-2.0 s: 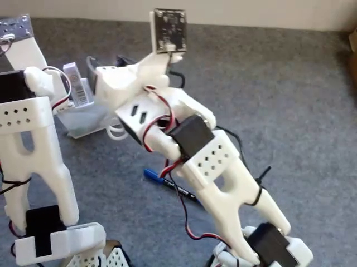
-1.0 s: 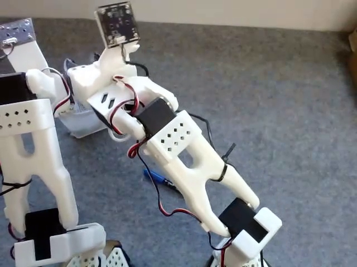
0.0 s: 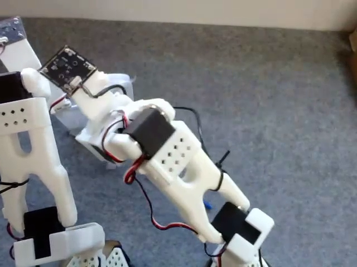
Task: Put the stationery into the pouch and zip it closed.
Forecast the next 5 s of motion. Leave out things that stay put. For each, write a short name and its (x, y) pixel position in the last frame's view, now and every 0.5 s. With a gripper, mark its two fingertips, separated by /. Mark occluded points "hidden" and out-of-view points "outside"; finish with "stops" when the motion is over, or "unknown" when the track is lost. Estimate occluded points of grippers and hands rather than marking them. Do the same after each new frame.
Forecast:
white mesh zipper pouch: (90, 104) (85, 104) (64, 101) (54, 101) (51, 101) (52, 101) (53, 102) (66, 101) (94, 99) (122, 96) (122, 100)
left gripper: (55, 108)/(53, 101) (53, 108)/(51, 101) (30, 113)/(27, 106) (19, 115)/(15, 109) (16, 116)/(12, 110) (17, 116)/(13, 110) (18, 116)/(14, 110) (36, 110)/(32, 103) (63, 102)/(61, 95) (85, 98)/(84, 91) (87, 102)/(86, 95)
right gripper: (100, 119)/(123, 106) (114, 112)/(137, 98) (130, 136)/(150, 122) (133, 152)/(151, 137) (129, 160)/(145, 143) (129, 162)/(141, 147) (132, 159)/(139, 149) (134, 149)/(142, 140) (146, 148)/(155, 139) (175, 189)/(184, 179) (148, 146)/(162, 138)

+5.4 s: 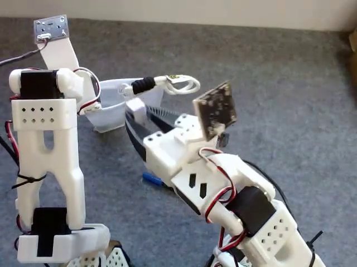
white mesh zipper pouch: (123, 103) (121, 111) (121, 114) (121, 113) (121, 113) (122, 112) (122, 111) (121, 110) (117, 110) (108, 109) (102, 109)
eraser in pale purple sleeve: (140, 113) (124, 89) (125, 105) (119, 106) (114, 107) (117, 109) (121, 108) (126, 106) (128, 105) hidden hidden
left gripper: (88, 105)/(87, 97) (87, 117)/(86, 110) (87, 120)/(85, 113) (87, 120)/(85, 113) (88, 120)/(86, 113) (89, 120)/(87, 113) (89, 120)/(87, 113) (87, 120)/(86, 113) (82, 120)/(81, 113) (73, 120)/(70, 113) (68, 121)/(65, 114)
right gripper: (127, 111)/(144, 106) (109, 84)/(129, 80) (111, 101)/(129, 95) (104, 100)/(122, 95) (99, 102)/(115, 94) (98, 107)/(117, 92) (116, 99)/(137, 83) (145, 85)/(168, 71) (176, 86)/(200, 76) (188, 126)/(209, 118) (169, 171)/(187, 158)

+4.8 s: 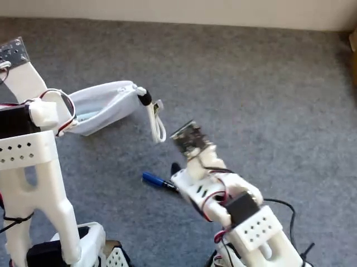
blue and black marker: (178, 190) (178, 190) (178, 190) hidden hidden (176, 185) (176, 185) (176, 185) (172, 182) (169, 173) (165, 160)
right gripper: (175, 164)/(195, 152) (160, 183)/(177, 167) (153, 190)/(167, 173) (153, 188)/(165, 173) (155, 183)/(164, 172) (158, 177)/(163, 172) (159, 179)/(165, 173) (161, 178)/(167, 172) (157, 173)/(164, 166) (154, 162)/(163, 156) (151, 150)/(162, 143)

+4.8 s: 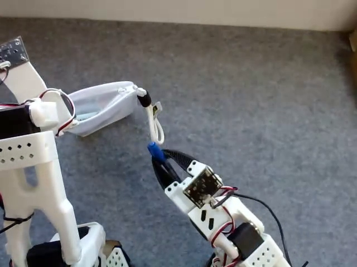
blue and black marker: (168, 167) (162, 148) (163, 139) (154, 147) (124, 125) (98, 98) (101, 84) (101, 88) (107, 102) (100, 111) (98, 112)
right gripper: (152, 156)/(163, 150) (151, 140)/(164, 133) (155, 138)/(166, 129) (147, 148)/(158, 137) (113, 122)/(127, 112) (83, 90)/(99, 81) (88, 76)/(102, 68) (86, 77)/(102, 66) (95, 73)/(118, 51) (111, 66)/(128, 51) (102, 88)/(107, 83)

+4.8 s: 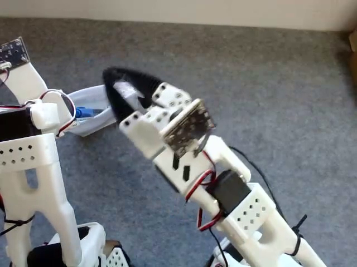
white mesh zipper pouch: (102, 109) (102, 109) (107, 110) (113, 111) (118, 112) (132, 119) (144, 127) (145, 128) (146, 128) (148, 131) (150, 133)
blue and black marker: (98, 112) (98, 112) (104, 114) (110, 116) (115, 119) (127, 125) (138, 130) (138, 132) (138, 133) (144, 129) (147, 125)
left gripper: (68, 121)/(65, 114) (68, 121)/(65, 114) (73, 119)/(71, 112) (78, 117)/(76, 110) (83, 117)/(82, 110) (96, 122)/(96, 115) (109, 127)/(110, 119) (110, 127)/(111, 120) (111, 128)/(112, 120) (113, 129)/(114, 122) (114, 130)/(115, 122)
right gripper: (105, 73)/(110, 68) (99, 110)/(103, 106) (129, 107)/(132, 103) (159, 105)/(162, 101) (149, 119)/(161, 108) (123, 138)/(144, 114) (116, 144)/(133, 120) (116, 142)/(129, 124) (116, 141)/(126, 128) (132, 131)/(143, 122) (144, 124)/(157, 115)

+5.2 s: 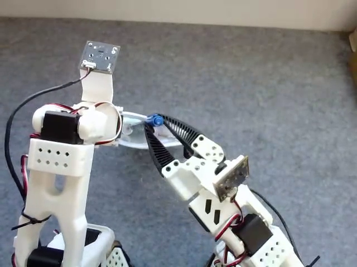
blue and black marker: (147, 125) (150, 135) stops
right gripper: (145, 124)/(158, 115) (146, 126)/(166, 106) (159, 135)/(169, 124) (172, 144)/(175, 140) (187, 149)/(190, 147) (187, 152)/(198, 146) (183, 163)/(206, 146) (182, 162)/(207, 146) (178, 159)/(201, 141) (173, 155)/(195, 136) (184, 154)/(198, 145)

